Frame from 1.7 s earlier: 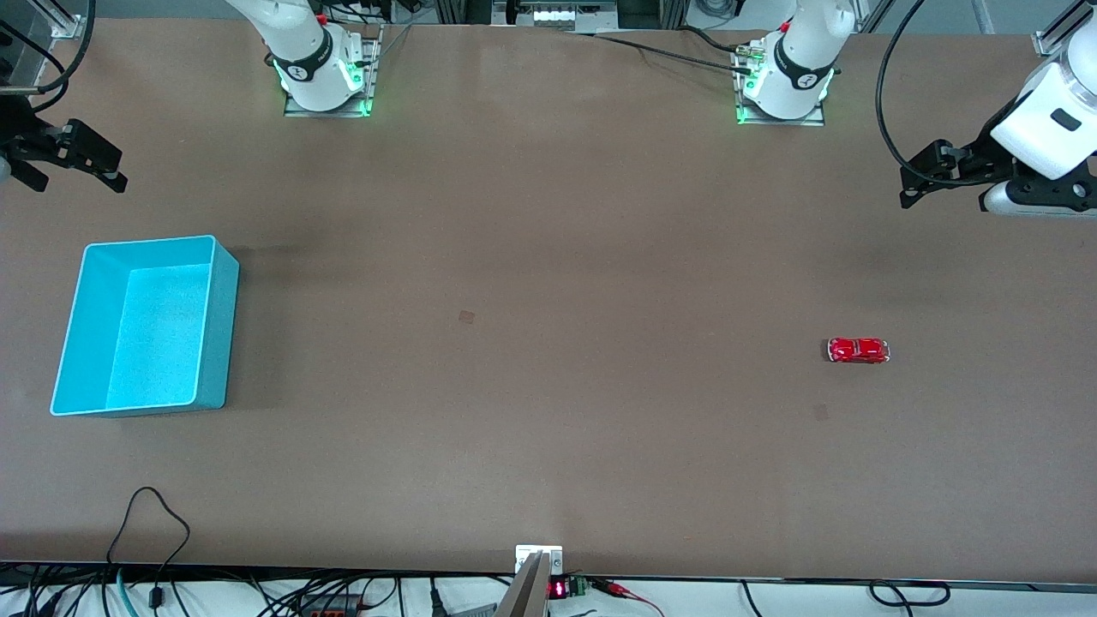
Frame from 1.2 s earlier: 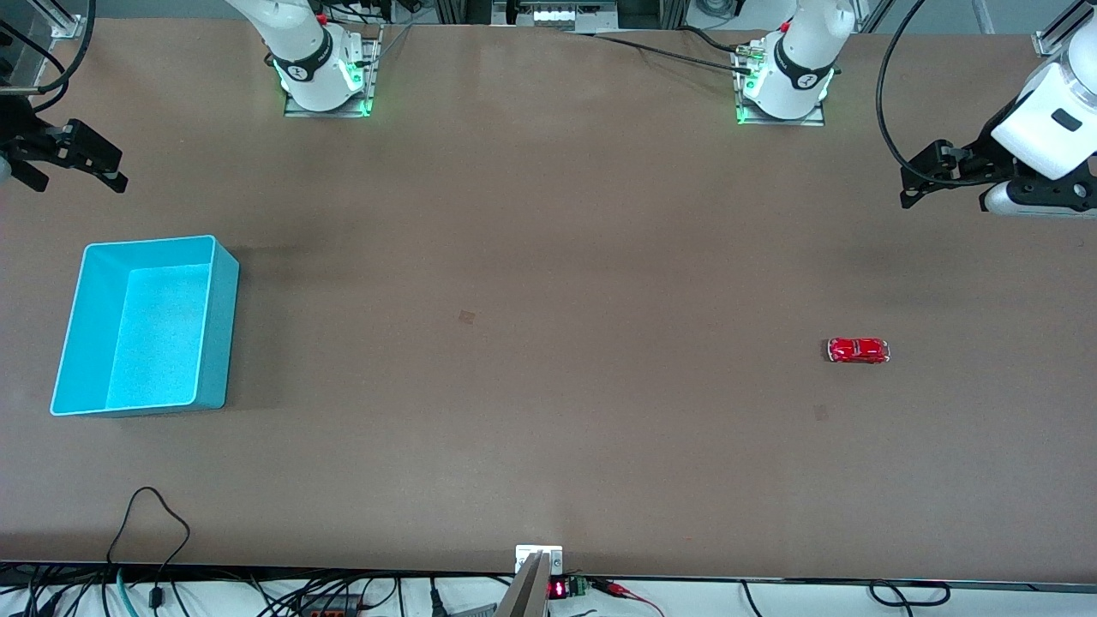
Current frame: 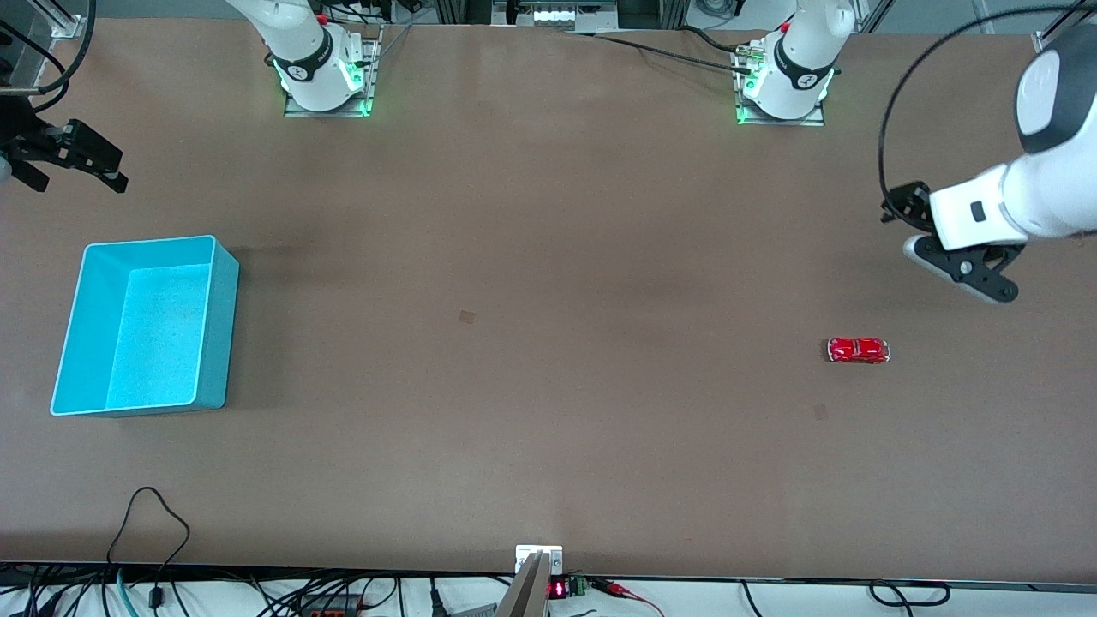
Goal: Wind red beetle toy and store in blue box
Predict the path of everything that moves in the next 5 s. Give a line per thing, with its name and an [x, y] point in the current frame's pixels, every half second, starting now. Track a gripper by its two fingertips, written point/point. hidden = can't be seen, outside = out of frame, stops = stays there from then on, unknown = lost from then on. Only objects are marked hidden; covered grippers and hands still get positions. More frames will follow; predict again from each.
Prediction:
red beetle toy car: [857, 350] [857, 350] [857, 350] [857, 350] [857, 350] [857, 350] [864, 349] [896, 348] [923, 348] [936, 348] [906, 347]
robot's left gripper: [887, 215]/[941, 245] [905, 268]/[936, 314] [879, 308]/[893, 354] [865, 318]/[876, 362] [861, 325]/[871, 367] [859, 339]/[863, 359] [859, 339]/[863, 359] [888, 338]/[892, 358] [926, 337]/[931, 357] [939, 337]/[944, 357] [938, 335]/[944, 360]

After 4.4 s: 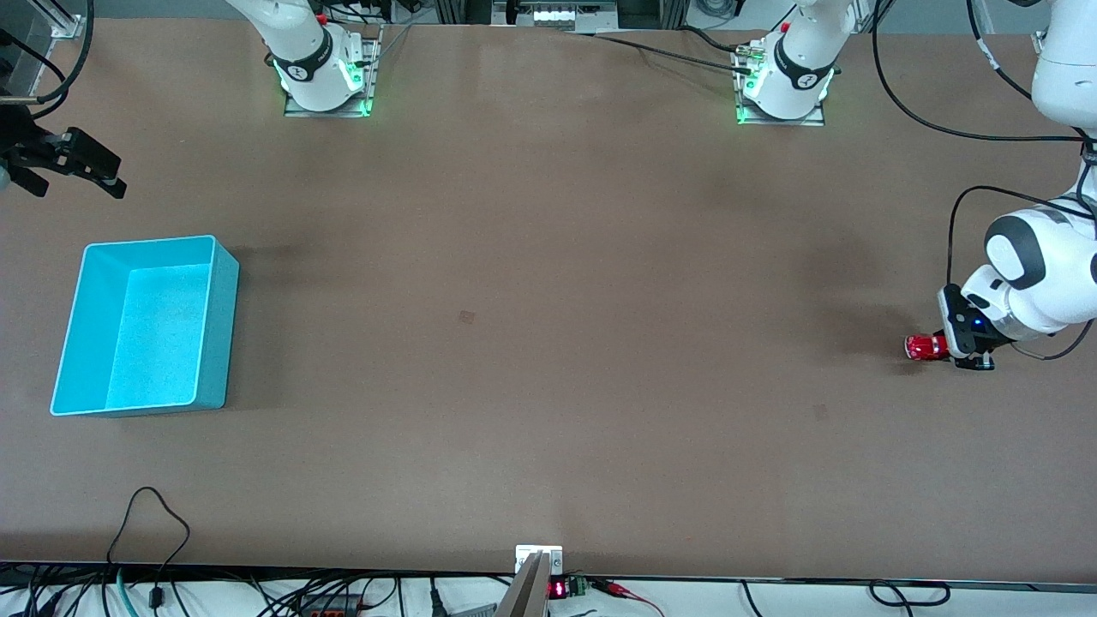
red beetle toy car: [936, 348] [925, 347] [827, 344] [635, 333] [412, 321] [269, 310] stops
robot's left gripper: [937, 337]/[942, 357] [940, 337]/[945, 358] [940, 324]/[948, 368] [960, 298]/[971, 345] [999, 267]/[1018, 317] [1025, 248]/[1051, 300] [997, 236]/[1035, 285] [948, 220]/[1002, 262] [882, 214]/[955, 222] [914, 209]/[984, 210] [912, 209]/[982, 210]
robot's right gripper: [48, 191]/[119, 193] [48, 191]/[119, 193] [48, 192]/[120, 194] [48, 192]/[120, 194] [55, 193]/[125, 194] [60, 193]/[128, 193] [70, 201]/[137, 201] [115, 222]/[175, 221] [148, 251]/[204, 242] [186, 304]/[229, 274] [218, 319]/[241, 276]

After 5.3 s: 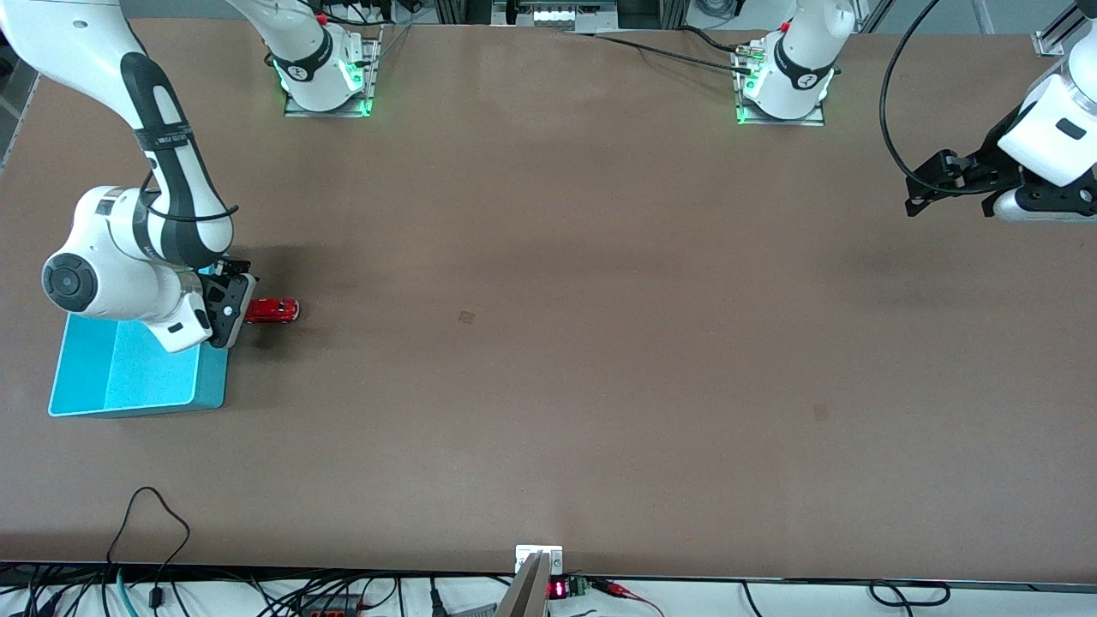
red beetle toy car: [269, 310] [269, 310] [269, 310] [269, 310] [269, 310] [271, 313] [264, 330] [170, 334] [168, 306] [160, 310] [166, 324]
robot's right gripper: [236, 324]/[252, 280] [236, 327]/[252, 283] [242, 331]/[257, 287] [263, 328]/[273, 285] [272, 329]/[280, 289] [277, 328]/[282, 305] [265, 346]/[279, 323] [168, 351]/[193, 332] [157, 319]/[183, 313] [150, 322]/[174, 321] [154, 335]/[178, 335]

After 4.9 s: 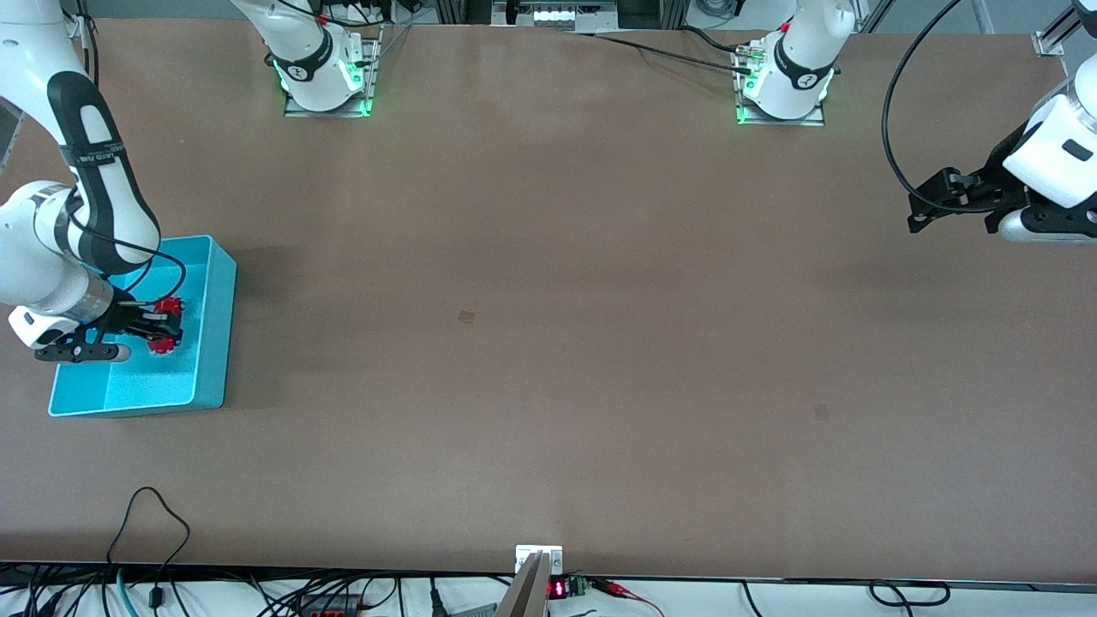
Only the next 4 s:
robot's right gripper: [153, 335]/[177, 335] [161, 331]/[183, 331] [157, 334]/[188, 334] [123, 345]/[171, 344] [93, 334]/[151, 328] [63, 246]/[124, 251] outside/[65, 231] [32, 223]/[97, 229] [51, 200]/[116, 204]

